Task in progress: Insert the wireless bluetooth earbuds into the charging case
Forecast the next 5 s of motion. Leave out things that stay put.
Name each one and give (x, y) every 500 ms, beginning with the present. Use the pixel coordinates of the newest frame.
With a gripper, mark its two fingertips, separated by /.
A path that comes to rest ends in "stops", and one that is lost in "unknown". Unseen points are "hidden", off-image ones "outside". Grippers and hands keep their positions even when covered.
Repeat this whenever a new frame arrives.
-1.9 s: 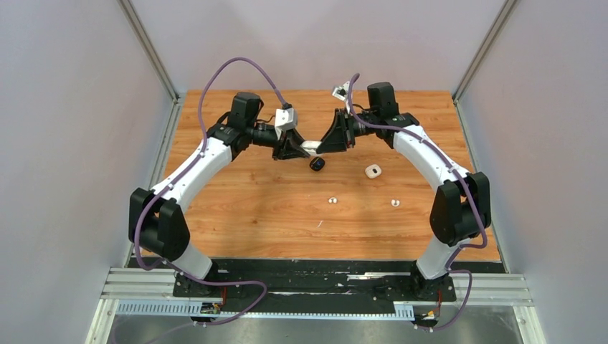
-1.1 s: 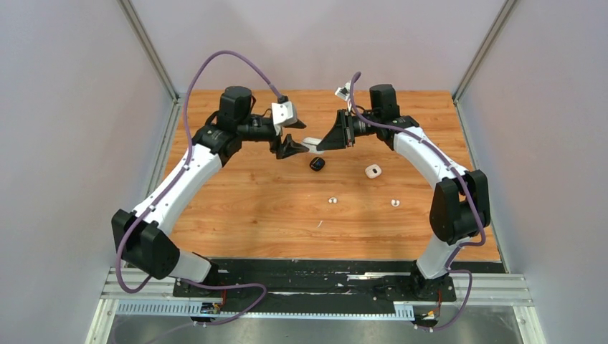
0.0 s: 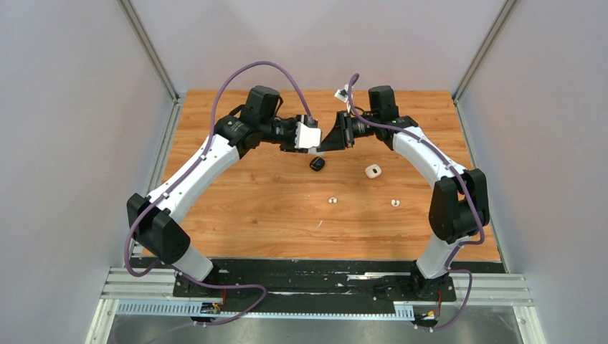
robot's left gripper: (315, 132)/(314, 146) (319, 133)/(316, 145) (318, 142)/(317, 144) (316, 140)/(315, 141) (314, 143)/(314, 144) (316, 146)/(316, 147) (315, 143)/(315, 144) stops
robot's right gripper: (317, 149)/(318, 148) (317, 149)/(318, 148) (317, 150)/(318, 149) (316, 148)/(317, 146) (319, 149)/(322, 144) (324, 157)/(327, 149) (347, 173)/(354, 162) (379, 193)/(382, 190) (392, 219)/(396, 207) (392, 217)/(394, 202) (392, 212)/(393, 200)

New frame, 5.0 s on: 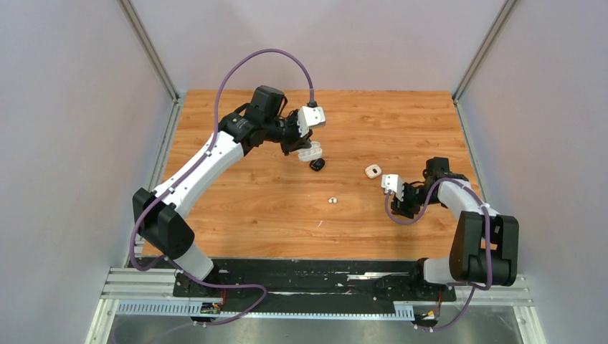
white charging case: (310, 152) (310, 153) (310, 153) (310, 153) (309, 153) (309, 153) (309, 154) (309, 154) (312, 155) (324, 159) (327, 163)
white earbud: hidden hidden hidden hidden hidden hidden (393, 200) (390, 187) (379, 157) (339, 152) hidden
robot's left gripper: (311, 144)/(311, 145) (311, 145)/(311, 145) (310, 145)/(311, 145) (310, 145)/(310, 146) (310, 145)/(310, 146) (310, 145)/(310, 146) (309, 146)/(310, 147) (309, 146)/(310, 147) (312, 148)/(312, 149) (327, 152)/(327, 153) (331, 155)/(331, 156)
robot's right gripper: (391, 212)/(393, 200) (392, 210)/(392, 199) (393, 209)/(393, 198) (394, 208)/(394, 199) (393, 208)/(393, 200) (393, 207)/(393, 200) (393, 202)/(393, 195) (393, 198)/(393, 196) (381, 156)/(381, 155) (340, 154)/(340, 153) (330, 164)/(330, 163)

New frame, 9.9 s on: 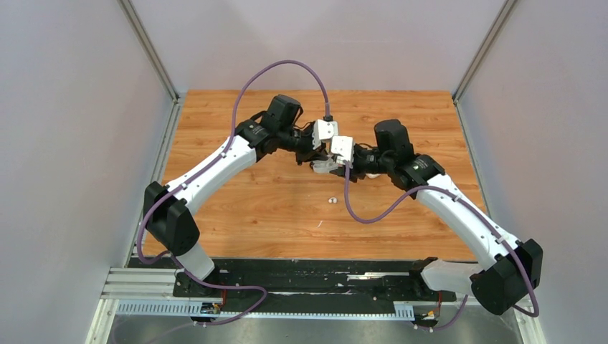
white charging case: (324, 164) (325, 164) (314, 165) (293, 162) stops
white earbud: (328, 167) (329, 166) (318, 167) (298, 164) stops
robot's left gripper: (328, 157)/(328, 158) (328, 156)/(328, 157) (312, 158)/(312, 159) (293, 154)/(293, 154) stops
robot's right gripper: (330, 171)/(332, 158) (337, 170)/(344, 152) (342, 172)/(345, 165) (334, 191)/(336, 186) (331, 196)/(333, 190) (332, 199)/(333, 192) (333, 199)/(334, 192) (333, 204)/(334, 197) stops

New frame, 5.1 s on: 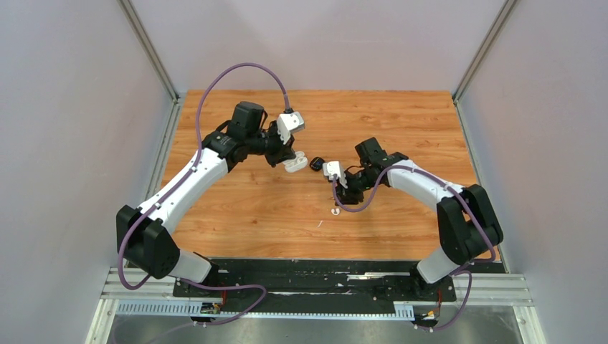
white charging case: (295, 163) (296, 163) (296, 164) (295, 164) (295, 164) (295, 164) (295, 164) (296, 164) (299, 161) (306, 157) (308, 160)
white earbud: (335, 211) (335, 211) (335, 211) (335, 211) (335, 211) (335, 210) (333, 207) hidden hidden (314, 154) hidden
robot's left gripper: (295, 155)/(295, 155) (295, 155)/(295, 155) (296, 157)/(296, 157) (295, 157)/(295, 158) (295, 157)/(295, 157) (295, 157)/(295, 157) (295, 157)/(295, 157) (295, 157)/(295, 157) (298, 155)/(299, 155) (307, 147)/(307, 148) (310, 154)/(311, 154)
robot's right gripper: (336, 205)/(335, 200) (338, 211)/(337, 207) (339, 215)/(337, 210) (337, 215)/(334, 209) (335, 216)/(332, 209) (335, 212)/(333, 206) (334, 209)/(332, 205) (332, 207)/(332, 204) (328, 178)/(328, 177) (304, 160)/(304, 158) (303, 158)/(302, 157)

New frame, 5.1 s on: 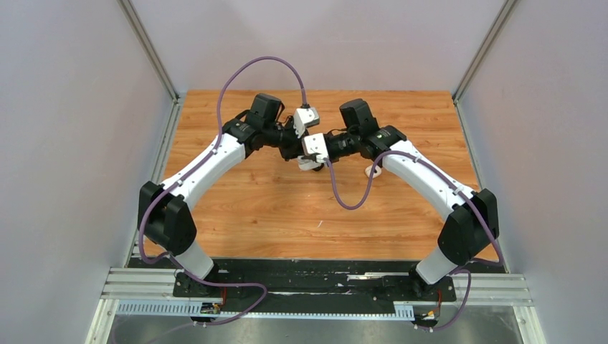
white charging case: (309, 161) (310, 162) (309, 161) (309, 161) (310, 158) (312, 154) (315, 148) (315, 146) (315, 144) (315, 141) (315, 139)
robot's left gripper: (310, 153)/(310, 154) (310, 153)/(310, 154) (310, 153)/(310, 153) (310, 152)/(310, 153) (310, 152)/(310, 152) (310, 149)/(310, 149) (315, 140)/(315, 140) (316, 137)/(316, 137) (315, 127)/(321, 146) (318, 135)/(322, 151) (314, 133)/(318, 149)
robot's right gripper: (302, 158)/(302, 156) (305, 162)/(304, 161) (304, 164)/(303, 162) (302, 164)/(301, 158) (304, 163)/(302, 153) (331, 163)/(335, 146) (322, 159)/(323, 149) (318, 152)/(318, 149) (317, 151)/(317, 148) (316, 149)/(317, 146) (318, 144)/(319, 143)

